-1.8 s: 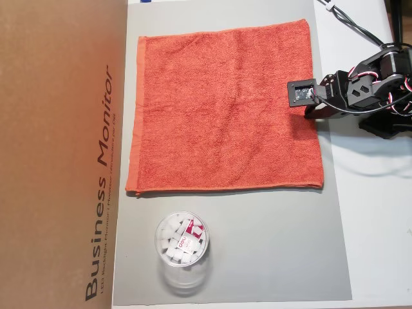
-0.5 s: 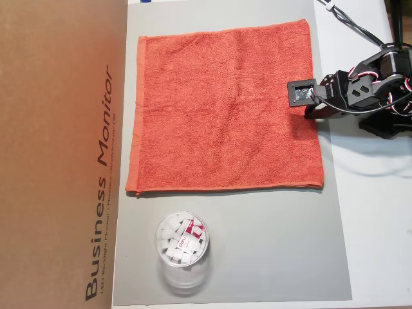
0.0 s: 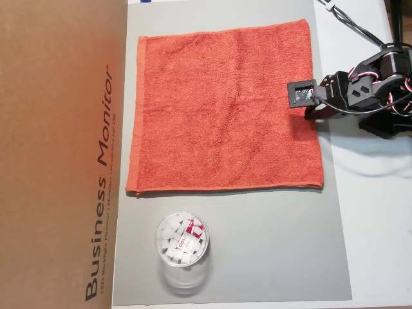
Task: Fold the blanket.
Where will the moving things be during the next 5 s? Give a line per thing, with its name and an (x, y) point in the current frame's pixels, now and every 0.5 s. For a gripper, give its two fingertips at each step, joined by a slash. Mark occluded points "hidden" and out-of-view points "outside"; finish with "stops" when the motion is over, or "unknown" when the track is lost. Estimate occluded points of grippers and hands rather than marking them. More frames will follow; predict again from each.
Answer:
gripper: (305, 116)/(305, 116) (304, 114)/(304, 114) (301, 104)/(301, 104) (302, 89)/(302, 89) (302, 54)/(302, 54) (306, 27)/(306, 27) (320, 13)/(329, 9) (329, 10)/(343, 7) (315, 4)/(329, 1) (301, 14)/(313, 10) (299, 27)/(312, 23)

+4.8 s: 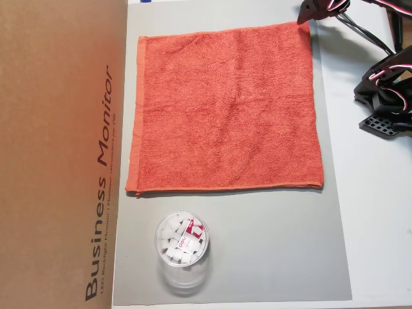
orange-red towel: (227, 109) (227, 109) (227, 109) (227, 109) (227, 109) (228, 106) (235, 98) (236, 95) (235, 94) (234, 94) (230, 94)
gripper: (299, 22)/(312, 18) (300, 34)/(312, 29) (291, 32)/(303, 28) (289, 33)/(296, 30) (290, 32)/(290, 32) (298, 22)/(298, 22) (305, 6)/(305, 6) outside outside outside outside

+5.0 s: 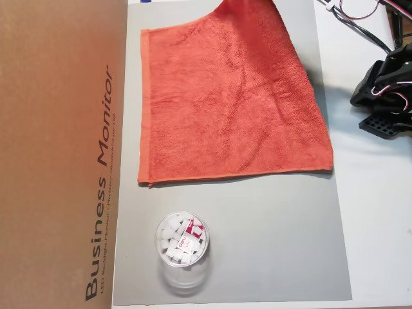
orange-red towel: (230, 94) (225, 102) (219, 109) (214, 113) (213, 115) (212, 116) (211, 116) (211, 117) (211, 117) (208, 120) (208, 121)
gripper: outside outside (210, 35)/(210, 35) (188, 59)/(188, 59) (175, 92)/(175, 92) (175, 123)/(175, 123) (163, 129)/(163, 129) (160, 146)/(160, 146) (161, 155)/(161, 155) (160, 170)/(160, 170) (164, 176)/(163, 176)

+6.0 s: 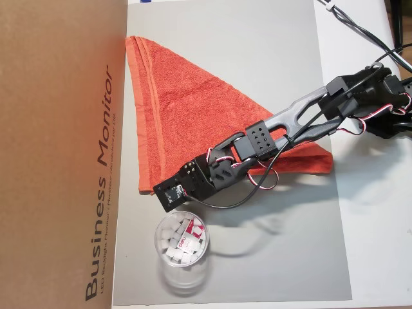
orange-red towel: (208, 122) (208, 122) (208, 122) (208, 122) (208, 122) (208, 122) (208, 122) (208, 122) (206, 123) (202, 126) (200, 127)
gripper: (171, 199)/(166, 191) (165, 188)/(161, 179) (171, 160)/(167, 150) (207, 137)/(204, 128) (245, 102)/(244, 99) (271, 90)/(271, 90) (285, 106)/(285, 106) (287, 113)/(287, 113) (273, 128)/(273, 128) (267, 135)/(267, 135) (272, 133)/(272, 133)

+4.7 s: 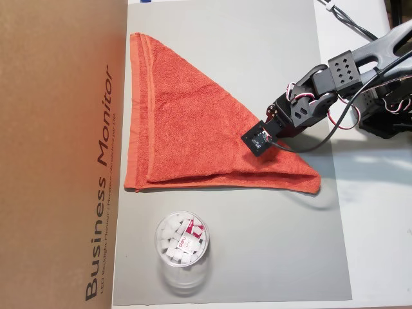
orange-red towel: (201, 127) (200, 127) (200, 127) (200, 127) (200, 127) (200, 127) (200, 127) (200, 127) (200, 127) (204, 129) (210, 130)
gripper: (267, 136)/(267, 136) (274, 130)/(274, 129) (289, 125)/(286, 123) (308, 142)/(300, 140) (310, 167)/(301, 167) (312, 170)/(303, 170) (310, 172)/(301, 172) (309, 177)/(293, 178) (309, 185)/(296, 186) (306, 183)/(305, 183) (314, 188)/(314, 188)

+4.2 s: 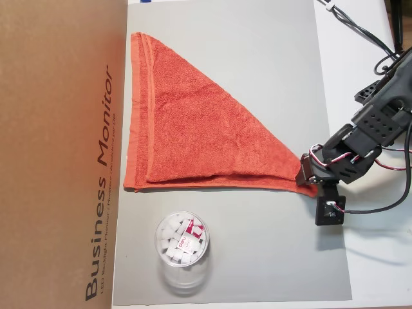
orange-red towel: (200, 127) (206, 129) (212, 131) (220, 133) (229, 136) (226, 135) (218, 132) (211, 128) (206, 124) (201, 120) (199, 113)
gripper: (308, 185)/(301, 185) (307, 183)/(306, 183) (323, 186)/(322, 186) (341, 187)/(340, 187) (343, 185)/(343, 185) (327, 170)/(327, 170) (297, 148)/(297, 148) (263, 119)/(263, 119) (236, 92)/(236, 92) (205, 67)/(205, 67) (181, 34)/(181, 34)

